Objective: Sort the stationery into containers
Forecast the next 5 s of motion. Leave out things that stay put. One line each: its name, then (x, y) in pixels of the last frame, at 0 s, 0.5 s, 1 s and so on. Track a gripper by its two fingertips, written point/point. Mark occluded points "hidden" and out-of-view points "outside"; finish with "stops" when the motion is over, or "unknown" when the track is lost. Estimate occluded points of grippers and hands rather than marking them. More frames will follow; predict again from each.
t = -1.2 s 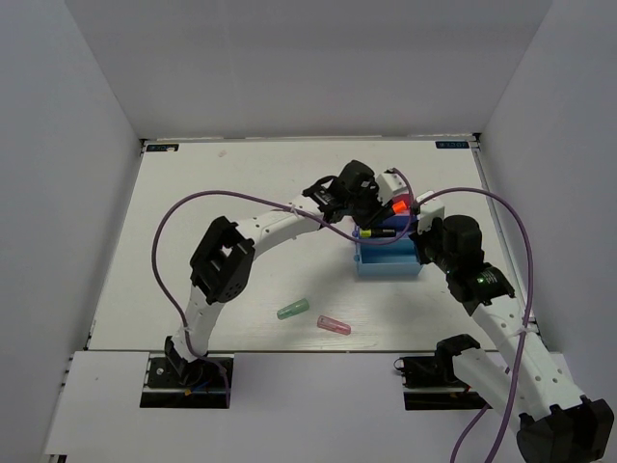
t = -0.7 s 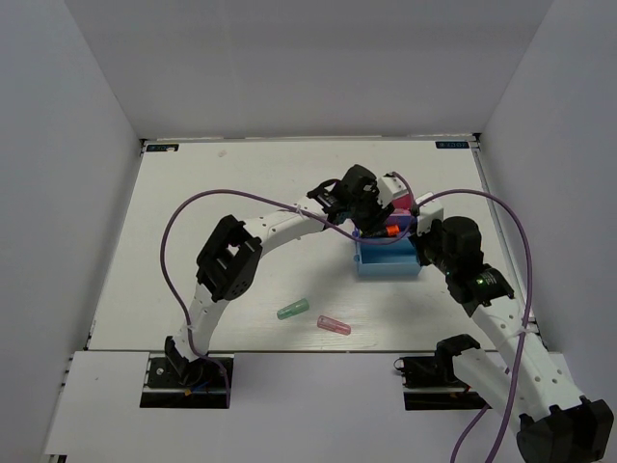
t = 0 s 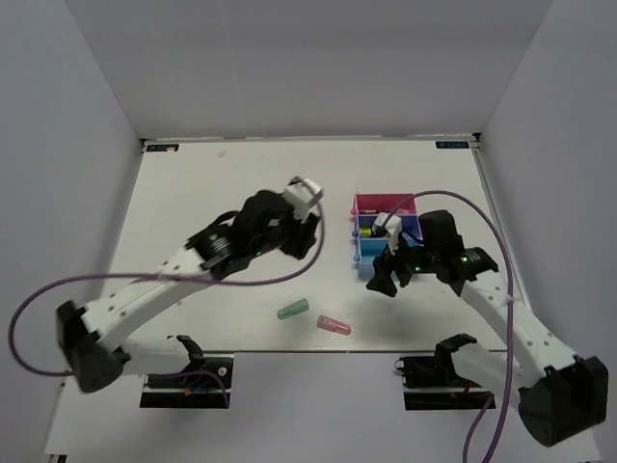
translucent pink tube: (334, 325) (334, 325) (334, 325) hidden hidden hidden hidden hidden (379, 260) (379, 260) hidden
translucent green tube: (293, 309) (293, 309) (293, 309) (293, 309) (293, 309) (293, 309) (293, 309) (293, 309) (293, 307) (300, 296) (355, 259)
robot's left gripper: (299, 227)/(315, 239) (238, 298)/(258, 309) (237, 297)/(257, 308) (235, 298)/(256, 309) (256, 289)/(279, 305) (267, 288)/(289, 305) (269, 288)/(289, 306) (271, 290)/(290, 310) (285, 297)/(300, 313) (295, 300)/(301, 306) (367, 234)/(372, 242)
robot's right gripper: (366, 285)/(376, 266) (325, 330)/(327, 310) (324, 330)/(328, 310) (323, 328)/(324, 321) (352, 265)/(353, 257) (382, 246)/(382, 239) (377, 254)/(378, 242) (383, 241)/(383, 241) (393, 249)/(393, 249) (389, 256)/(411, 240) (421, 243)/(421, 243)

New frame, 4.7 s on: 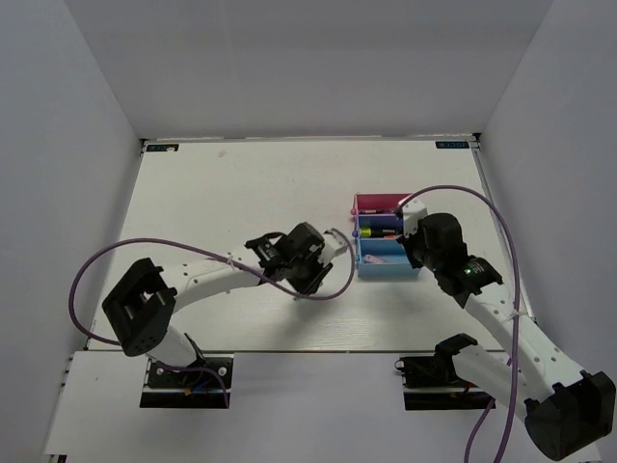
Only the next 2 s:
translucent green tube: (306, 288) (384, 242) (387, 250) (388, 258) (388, 258)
robot's left gripper: (311, 283)/(317, 290) (380, 237)/(385, 244) (390, 239)/(395, 246) (378, 238)/(380, 241) (274, 232)/(303, 249)
robot's right gripper: (405, 245)/(409, 243) (427, 240)/(427, 240) (427, 242)/(434, 239) (423, 243)/(442, 237) (403, 251)/(433, 242)

